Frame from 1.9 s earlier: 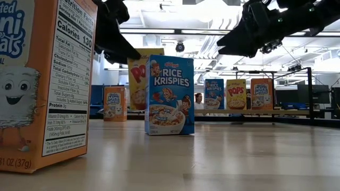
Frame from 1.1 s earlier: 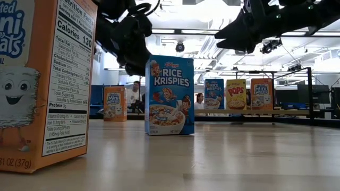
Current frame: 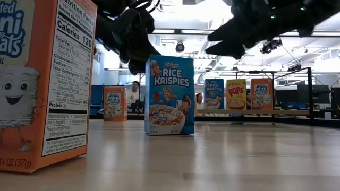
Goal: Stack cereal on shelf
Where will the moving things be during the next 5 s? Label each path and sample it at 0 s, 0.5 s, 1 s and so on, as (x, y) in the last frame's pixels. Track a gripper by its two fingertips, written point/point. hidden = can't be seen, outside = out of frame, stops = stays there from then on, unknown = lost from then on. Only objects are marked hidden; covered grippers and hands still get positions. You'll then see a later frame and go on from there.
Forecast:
yellow Corn Pops box: (176, 86) (178, 85) (179, 84) (179, 81) (184, 74) (219, 76) (239, 82) (236, 91) (238, 93) stops
robot's left gripper: (168, 60)/(169, 51) (167, 58)/(166, 49) (169, 56)/(169, 46) (170, 56)/(170, 46) (153, 29)/(150, 15) (134, 32)/(130, 19) (135, 35)/(133, 23) stops
robot's right gripper: (207, 38)/(205, 51) (180, 52)/(181, 63) (175, 58)/(176, 68) (176, 59)/(176, 65) (181, 41)/(180, 48) (230, 41)/(229, 43) (240, 70)/(240, 71) (237, 81)/(238, 82) (240, 84)/(242, 84) (244, 77)/(246, 76) (247, 76)/(248, 76)

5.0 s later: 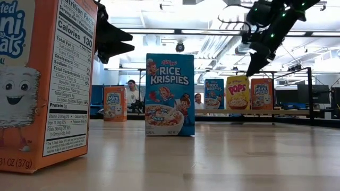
orange Mini-Wheats box: (115, 104) (115, 104) (115, 104) (115, 104) (115, 104) (115, 104) (115, 104) (115, 104) (115, 100) (119, 85) hidden
robot's left gripper: (134, 36)/(133, 26) (134, 37)/(132, 31) (133, 37)/(133, 33) (133, 41)/(133, 38) (125, 55)/(125, 55) (116, 71)/(116, 70) (118, 79)/(116, 81) (114, 86)/(112, 87) (112, 87)/(111, 87) (121, 64)/(119, 61) (153, 54)/(153, 49)
robot's right gripper: (247, 76)/(248, 76) (245, 81)/(246, 81) (248, 82)/(248, 82) (248, 81)/(248, 81) (227, 61)/(227, 61) (224, 54)/(224, 54) (224, 53)/(224, 53) (224, 53)/(224, 53) (224, 52)/(224, 52) (225, 48)/(225, 48) (217, 38)/(217, 38)

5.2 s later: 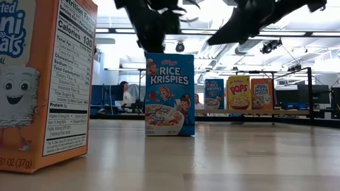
orange Mini-Wheats box: hidden (181, 97) (182, 100) (182, 101) (182, 101) (182, 101) (186, 97) (203, 78) (224, 64) (256, 68) (264, 69)
robot's left gripper: (166, 62)/(166, 58) (172, 75)/(171, 71) (172, 75)/(172, 70) (172, 65)/(170, 59) (160, 41)/(159, 33) (145, 36)/(144, 31) (138, 48)/(138, 45) (133, 53)/(133, 50) stops
robot's right gripper: (207, 43)/(207, 43) (203, 54)/(203, 54) (202, 58)/(202, 59) (199, 53)/(202, 61) (190, 39)/(192, 49) (181, 65)/(181, 71) (182, 78)/(183, 82) (187, 71)/(187, 74) (228, 46)/(226, 48) (259, 52)/(257, 55) (264, 53)/(262, 55)

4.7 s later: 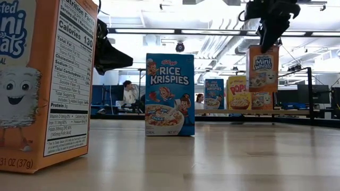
orange Mini-Wheats box: (262, 69) (266, 70) (269, 74) (270, 86) (264, 91) stops
robot's right gripper: (262, 53)/(260, 55) (266, 54)/(263, 55) (270, 59)/(267, 59) (268, 74)/(267, 73) (263, 81)/(263, 80) (262, 81)/(263, 79) (272, 69)/(275, 68) (274, 77)/(274, 77) (274, 74)/(274, 74) (251, 40)/(251, 40) (235, 43)/(235, 43)

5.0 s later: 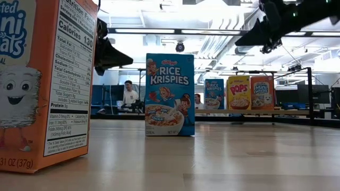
robot's right gripper: (235, 43)/(235, 43) (234, 44)/(234, 44) (235, 41)/(234, 46) (233, 43)/(232, 50) (233, 46)/(232, 47) (233, 45)/(232, 48) (233, 43)/(233, 52) (222, 44)/(222, 53) (207, 41)/(208, 50) (184, 24)/(186, 40) (171, 15)/(175, 34)

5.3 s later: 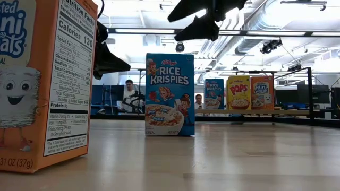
blue Rice Krispies box: (170, 94) (170, 94) (170, 94) (167, 91) (168, 89) (185, 90) (203, 90) (213, 91) stops
robot's right gripper: (169, 19)/(175, 38) (172, 23)/(177, 41) (175, 45)/(174, 60) (169, 63)/(169, 71) (165, 49)/(165, 56) (211, 31)/(210, 33) (214, 71)/(213, 71) (214, 81)/(215, 80) (213, 80)/(215, 78) (206, 57)/(210, 57) (216, 86)/(217, 86)

